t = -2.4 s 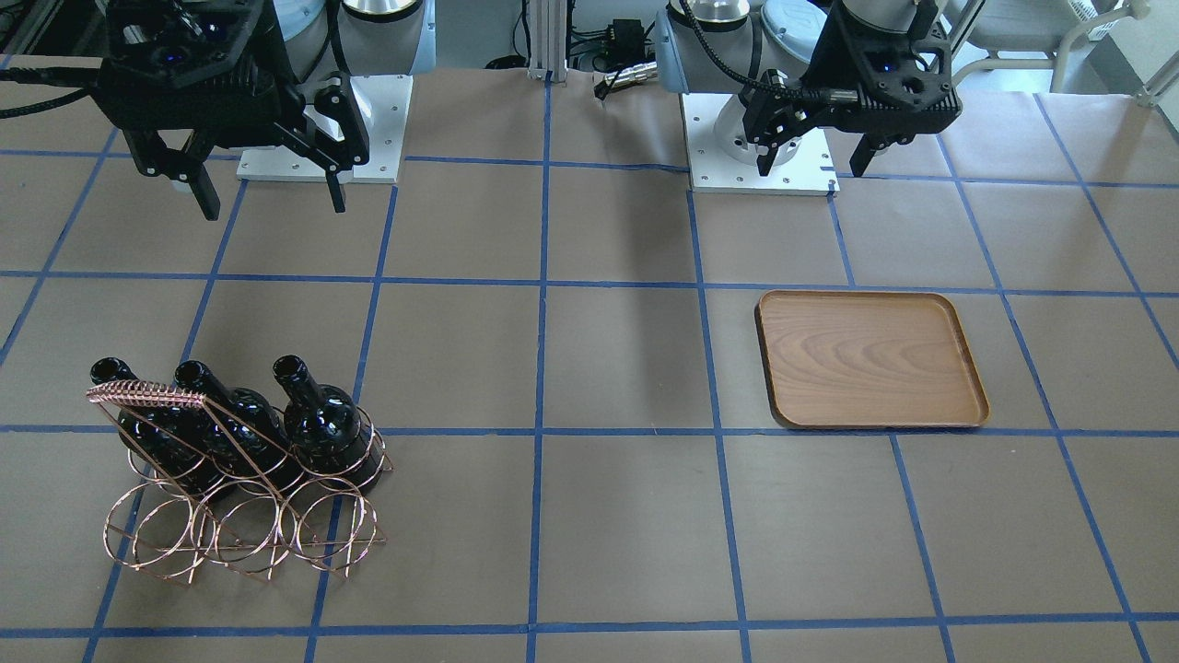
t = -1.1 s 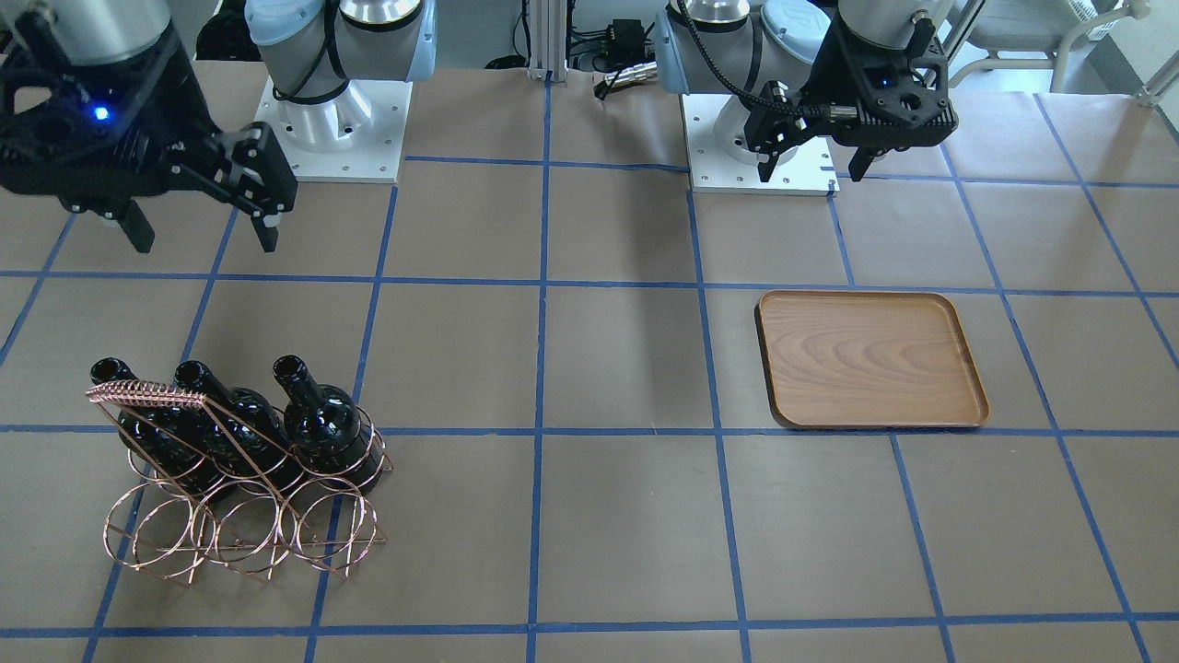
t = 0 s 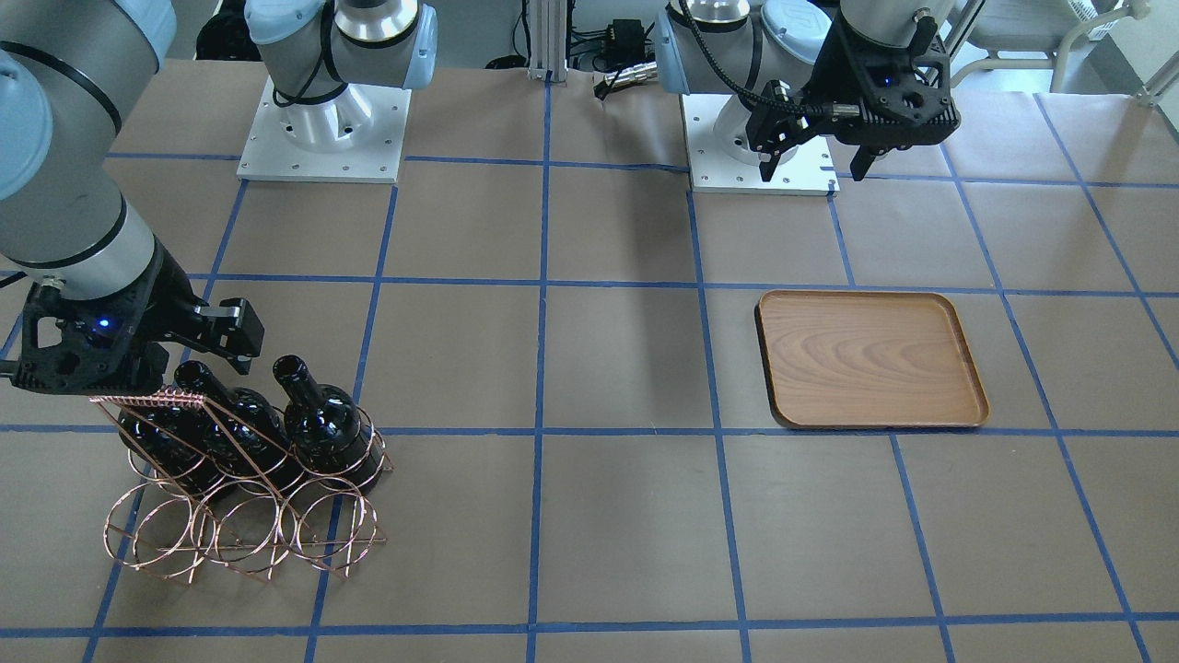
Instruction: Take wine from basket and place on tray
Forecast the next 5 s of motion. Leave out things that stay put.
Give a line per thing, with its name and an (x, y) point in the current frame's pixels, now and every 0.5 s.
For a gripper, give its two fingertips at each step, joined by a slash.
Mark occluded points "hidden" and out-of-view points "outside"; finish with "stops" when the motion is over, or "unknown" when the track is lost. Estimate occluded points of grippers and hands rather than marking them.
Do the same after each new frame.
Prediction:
dark wine bottle: (241, 427) (241, 420) (241, 413) (241, 406) (238, 309) (326, 302) (436, 317) (546, 333) (586, 331) (600, 322) (609, 314)
robot's right gripper: (239, 344)/(157, 343) (228, 369)/(173, 368) (217, 374)/(183, 374) (199, 356)/(162, 355) (184, 237)/(143, 235) (332, 210)/(297, 205) (469, 242)/(438, 235) (563, 266)/(535, 258) (600, 277)/(573, 268) (616, 275)/(590, 265) (613, 248)/(588, 239)

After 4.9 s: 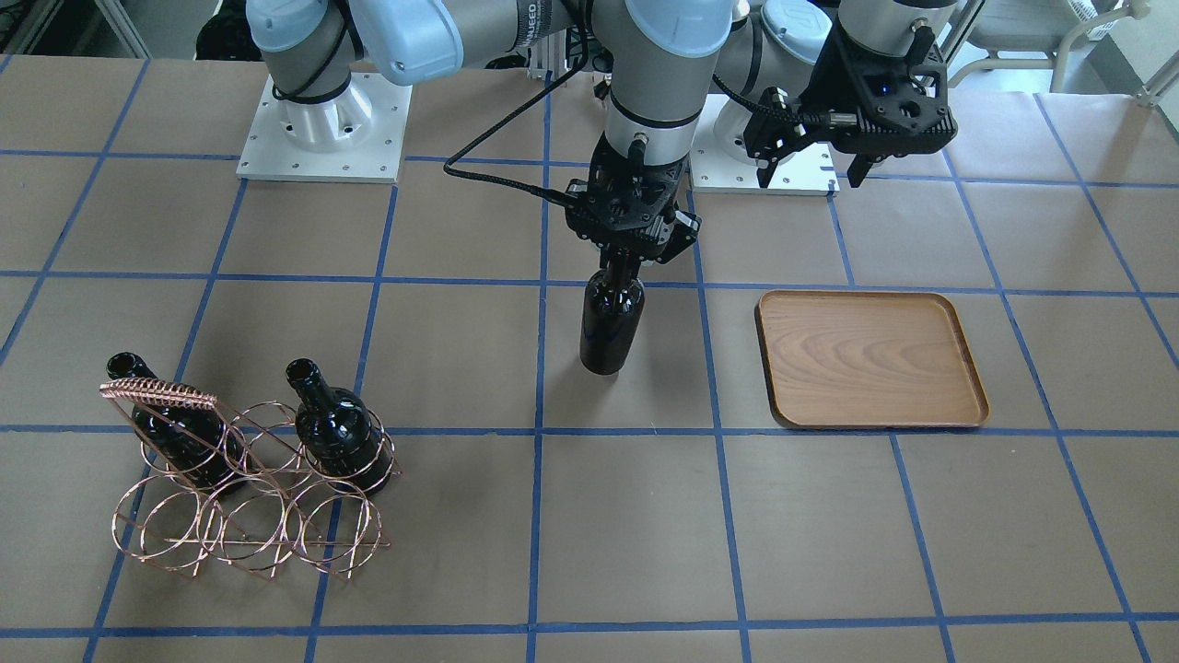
robot's left gripper: (850, 177)/(767, 179) (850, 179)/(767, 181) (855, 178)/(772, 180) (865, 175)/(780, 178) (851, 187)/(768, 188) (769, 202)/(686, 197) (676, 221)/(597, 211) (639, 235)/(565, 223) (637, 250)/(569, 236) (647, 265)/(585, 250) (640, 266)/(590, 255)
robot's right gripper: (616, 252)/(590, 242) (604, 240)/(579, 231) (614, 239)/(551, 216) (545, 249)/(457, 232) (405, 242)/(301, 238) (342, 227)/(232, 230) (338, 216)/(227, 219) stops

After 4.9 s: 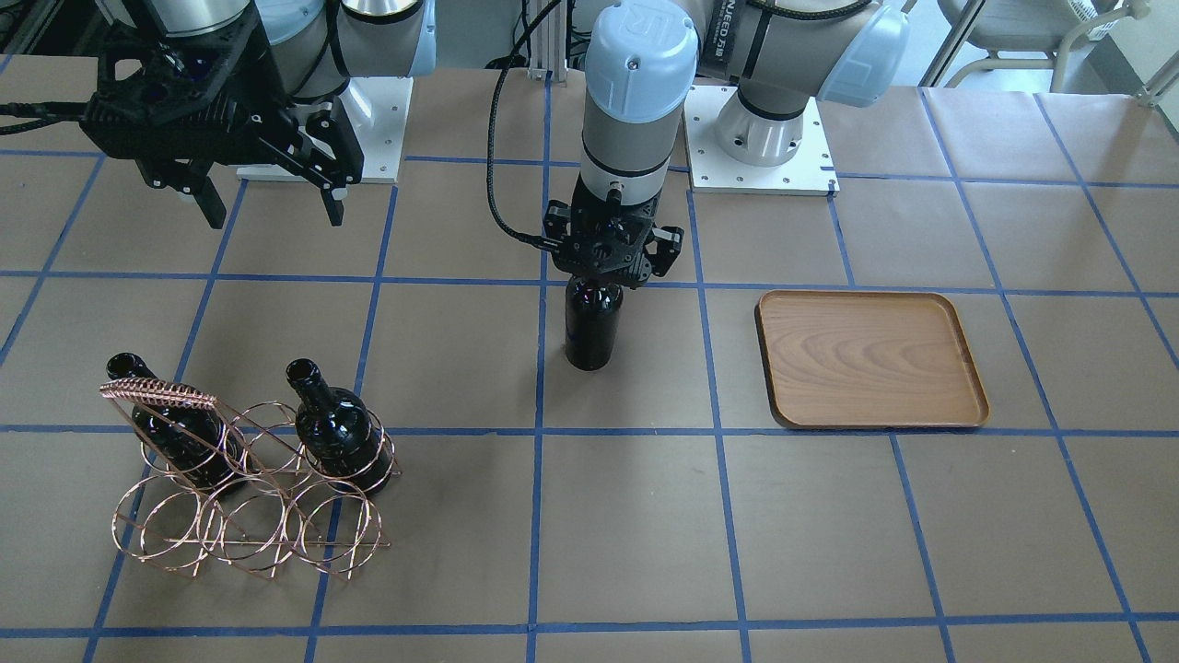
dark wine bottle: (593, 309) (593, 309) (593, 309) (593, 309) (602, 310) (705, 318) (807, 326) (868, 330) (897, 332) (925, 334) (920, 337)
robot's left gripper: (642, 267)/(589, 254) (631, 265)/(593, 256) (634, 262)/(589, 253) (635, 259)/(588, 249) (624, 256)/(598, 251) (646, 250)/(620, 246) (807, 263)/(777, 262) (960, 273)/(930, 272) (991, 274)/(965, 273) (988, 282)/(962, 279) (980, 281)/(955, 278)

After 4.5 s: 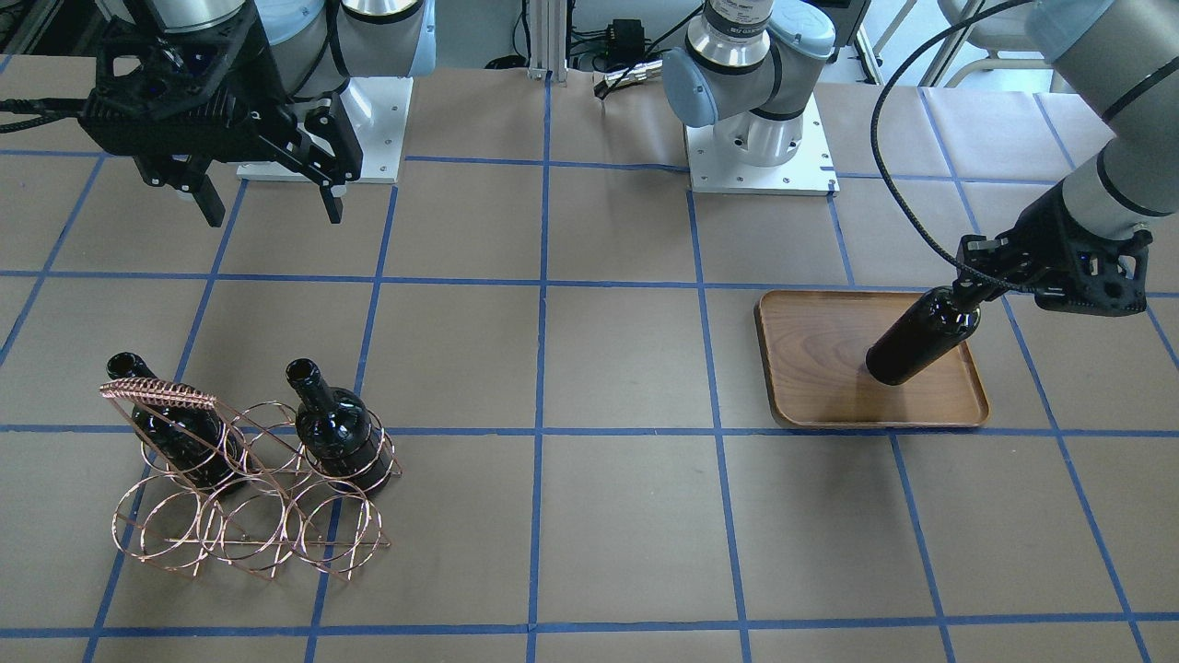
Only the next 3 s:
robot's left gripper: (988, 282)/(963, 279) (980, 281)/(955, 278) (981, 279)/(951, 276) (1011, 262)/(940, 260) (1013, 210)/(924, 215) (914, 192)/(820, 195) (849, 187)/(757, 184)

